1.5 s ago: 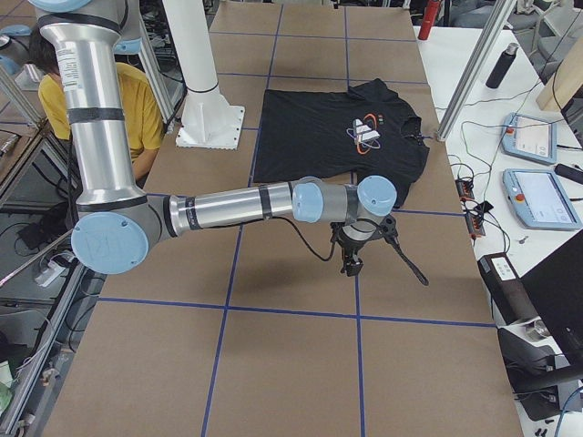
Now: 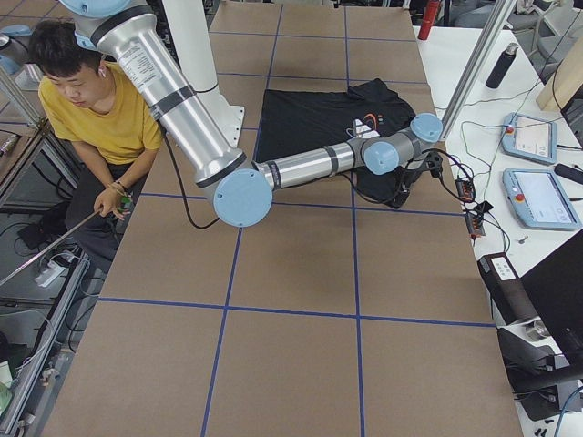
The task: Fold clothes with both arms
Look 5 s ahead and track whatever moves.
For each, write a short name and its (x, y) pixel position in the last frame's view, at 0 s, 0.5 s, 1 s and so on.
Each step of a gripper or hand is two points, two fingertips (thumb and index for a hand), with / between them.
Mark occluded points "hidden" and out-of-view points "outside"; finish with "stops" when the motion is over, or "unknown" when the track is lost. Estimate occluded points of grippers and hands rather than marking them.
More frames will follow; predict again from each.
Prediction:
long grabber with green handle: (46, 250) (49, 253) (48, 252) (47, 251) (46, 250) (54, 256) (63, 263) (72, 270) (75, 278) stops
hand on the left: (127, 200)/(123, 217) (127, 200)/(123, 217) (127, 200)/(123, 215) (127, 199)/(122, 214) (127, 199)/(122, 212) (115, 183)/(110, 194) (101, 166)/(97, 174) (90, 151)/(85, 157) (88, 151)/(82, 157) (89, 142)/(85, 148) (90, 137)/(87, 143)
robot's right gripper: (391, 179)/(396, 201) (402, 180)/(403, 201) (400, 189)/(402, 207) (398, 194)/(399, 210) (397, 199)/(398, 211) (397, 202)/(398, 210) (399, 204)/(399, 204) (390, 188)/(390, 189) (388, 162)/(388, 163) (385, 145)/(385, 145) (381, 141)/(381, 141)

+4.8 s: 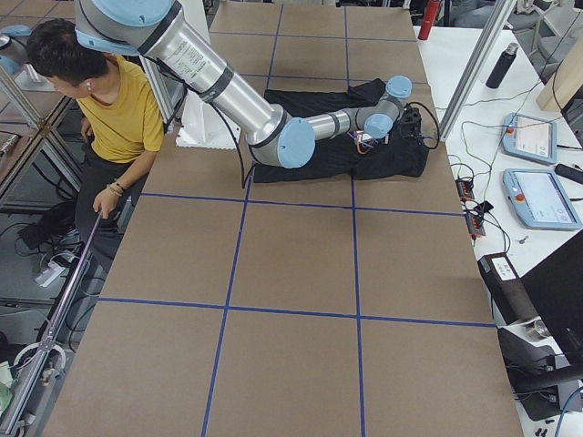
hand on the left: (90, 137)/(87, 143) outside outside outside (81, 159)/(69, 167) (73, 159)/(68, 168) stops
robot's left gripper: (344, 1)/(338, 8) (347, 2)/(341, 9) (363, 12)/(358, 18) (372, 36)/(368, 41) (378, 63)/(373, 69) (377, 70)/(373, 75) (377, 73)/(375, 77) (379, 76)/(377, 79) stops
robot's right gripper: (382, 142)/(382, 142) (380, 141)/(380, 141) (382, 132)/(382, 144) (379, 119)/(378, 137) (372, 131)/(371, 151) (366, 138)/(365, 158) (364, 141)/(362, 161) stops

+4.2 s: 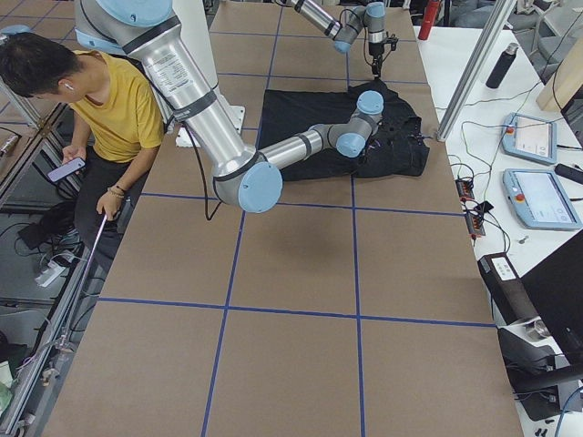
robot's left gripper: (377, 78)/(376, 82) (377, 81)/(377, 81) (378, 77)/(378, 77) (376, 74)/(376, 74) (377, 83)/(377, 83) (381, 95)/(381, 95) (382, 98)/(382, 98) (379, 93)/(379, 96) (371, 85)/(370, 88) stops
robot's right gripper: (363, 143)/(362, 162) (362, 144)/(361, 163) (362, 144)/(361, 163) (361, 146)/(360, 165) (361, 148)/(360, 167) (361, 151)/(360, 170) (361, 152)/(360, 171) (359, 145)/(355, 164) (329, 147)/(320, 165) (290, 159)/(278, 176) (269, 164)/(256, 179)

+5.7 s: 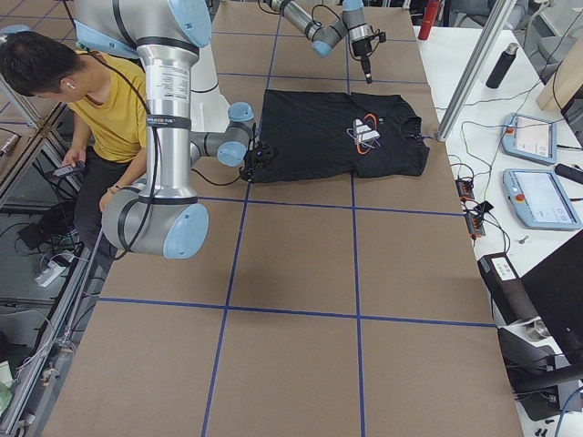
hand on the left: (74, 166)/(64, 170) (59, 167)/(64, 174) (61, 166)/(63, 172) stops
robot's left gripper: (369, 83)/(369, 84) (369, 83)/(369, 84) (369, 83)/(369, 84) (364, 79)/(366, 79) (338, 72)/(343, 71) (299, 78)/(303, 82) (281, 84)/(285, 89) (271, 88)/(274, 93) (268, 88)/(271, 93) (264, 90)/(266, 95) (263, 92)/(264, 94)
robot's right gripper: (264, 169)/(252, 183) (263, 173)/(252, 185) (259, 178)/(255, 183) (257, 178)/(256, 179) (252, 174)/(252, 174) (249, 170)/(249, 170) stops

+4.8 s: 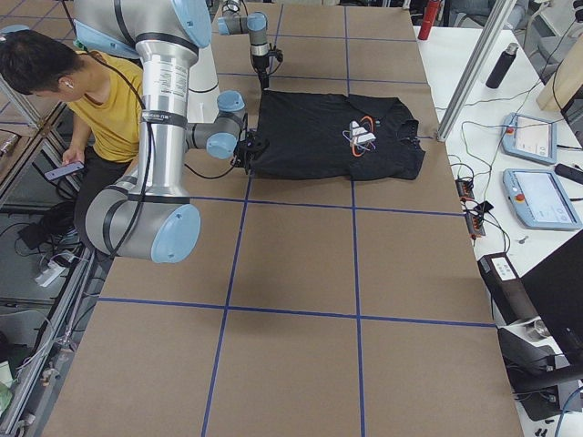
black printed T-shirt: (337, 136) (337, 135) (333, 134) (324, 131) (335, 132) (346, 134) (354, 135) (357, 135) stops
hand on the left: (69, 164)/(64, 169) (59, 163)/(62, 169) (55, 160)/(61, 167) (59, 153)/(63, 162) (70, 149)/(70, 157) (81, 145)/(77, 151) (89, 141)/(82, 146) (88, 137)/(81, 143) (89, 135)/(81, 142) (93, 138)/(83, 147) (94, 147)/(84, 155)
robot's left gripper: (263, 91)/(265, 95) (264, 93)/(264, 93) (259, 85)/(259, 85) (253, 74)/(253, 74) (282, 68)/(282, 68) (315, 69)/(315, 69) (338, 73)/(338, 73) (349, 72)/(350, 72) (348, 67)/(348, 67) (342, 59)/(342, 59) (350, 62)/(350, 62)
robot's right gripper: (248, 168)/(247, 169) (248, 168)/(247, 169) (245, 165)/(244, 165) (239, 157)/(238, 157) (267, 147)/(267, 148) (313, 150)/(312, 150) (349, 155)/(349, 155) (370, 152)/(370, 152) (365, 150)/(364, 150) (359, 149)/(359, 149) (373, 151)/(373, 151)

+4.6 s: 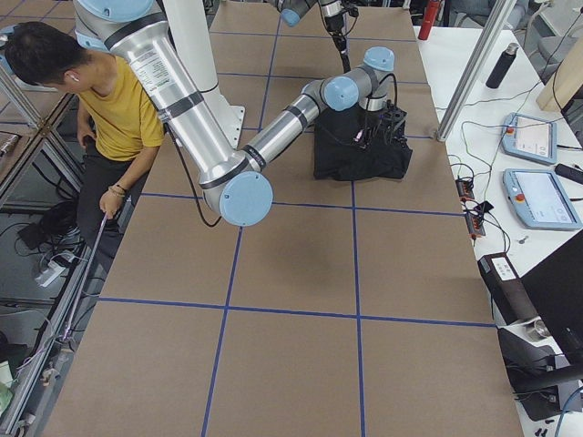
long grabber with green handle: (87, 275) (87, 270) (88, 264) (87, 259) (80, 253) (74, 247) (67, 242) (59, 238) (47, 236) (38, 235) (37, 236)
hand on the left: (94, 139)/(84, 148) (93, 150)/(85, 158) (93, 161)/(86, 167) (94, 167)/(87, 175) (100, 163)/(89, 178) (101, 165)/(90, 177) (101, 168)/(91, 176) (96, 170)/(86, 175) (83, 171)/(73, 175) (74, 171)/(63, 174) (73, 172)/(62, 174)
hand on the right: (101, 211)/(109, 218) (99, 210)/(107, 218) (98, 209)/(105, 217) (94, 207)/(102, 214) (86, 200)/(94, 206) (83, 196)/(90, 204) (81, 192)/(87, 202) stops
robot's left gripper: (343, 59)/(343, 59) (353, 64)/(353, 64) (364, 74)/(364, 74) (368, 80)/(368, 80) (368, 81)/(368, 81) (369, 82)/(369, 83) (372, 77)/(376, 79) (375, 76)/(381, 78) stops
robot's right gripper: (363, 151)/(362, 151) (377, 152)/(376, 152) (379, 160)/(379, 161) (377, 170)/(377, 171) (386, 172)/(386, 172) (392, 172)/(391, 173) (401, 158)/(393, 169) (380, 161)/(367, 176) (344, 161)/(331, 177) (330, 166)/(319, 181) (326, 170)/(322, 175)

